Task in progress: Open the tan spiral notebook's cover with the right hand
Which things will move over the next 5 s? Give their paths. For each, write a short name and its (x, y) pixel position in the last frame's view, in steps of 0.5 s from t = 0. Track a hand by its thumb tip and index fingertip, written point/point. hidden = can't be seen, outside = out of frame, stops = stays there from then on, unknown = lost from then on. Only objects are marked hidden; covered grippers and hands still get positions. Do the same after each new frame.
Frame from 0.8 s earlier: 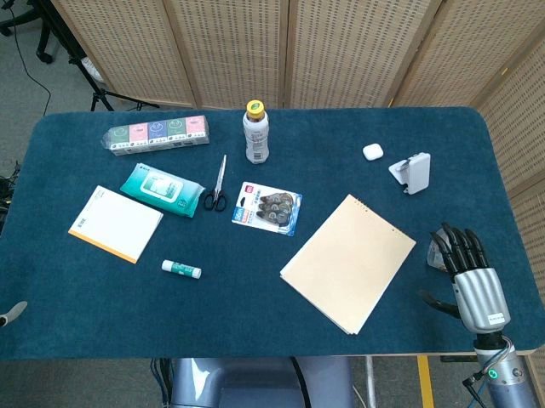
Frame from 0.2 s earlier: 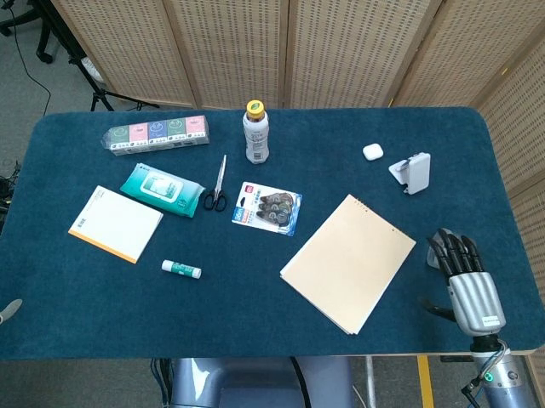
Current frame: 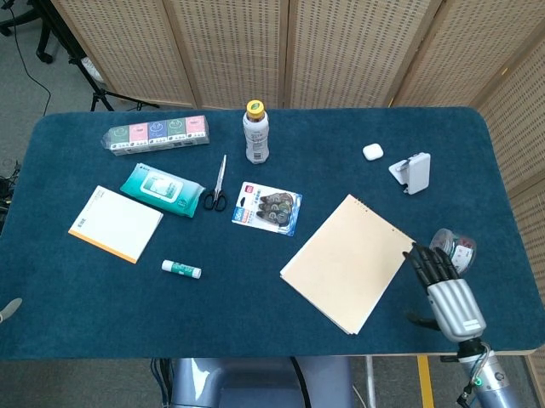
tan spiral notebook: (349, 263) (349, 263) (349, 263) (349, 263) (349, 263) (350, 260) (349, 255) (348, 252) stops
right robot hand: (406, 314)/(404, 252) (355, 332)/(340, 289) (337, 337)/(314, 303) (342, 335)/(316, 304) (348, 332)/(324, 305) (355, 327)/(335, 303) (352, 323)/(335, 297) (352, 319)/(336, 290) (355, 316)/(336, 283) (356, 315)/(337, 281) (355, 312)/(340, 281)

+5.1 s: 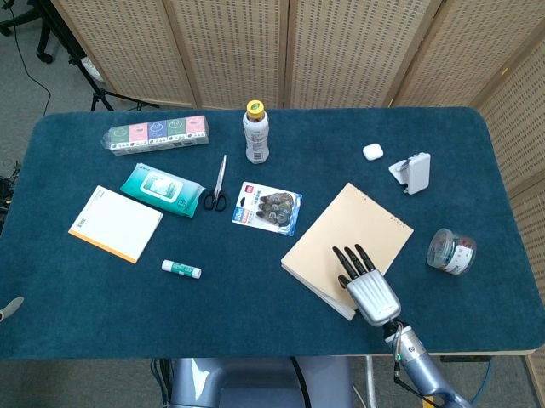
tan spiral notebook: (347, 251) (347, 250) (347, 252) (343, 263) (336, 282) (330, 299) (328, 301) (329, 286) (334, 256) (337, 240) (342, 225)
right robot hand: (355, 311)/(341, 281) (353, 310)/(343, 286) (351, 311)/(343, 291) (348, 322)/(338, 305) (341, 338)/(324, 321) (337, 355)/(315, 340) (335, 348)/(319, 334) (333, 317)/(330, 307) (340, 273)/(345, 267) (350, 237)/(357, 230) (373, 190)/(388, 182)

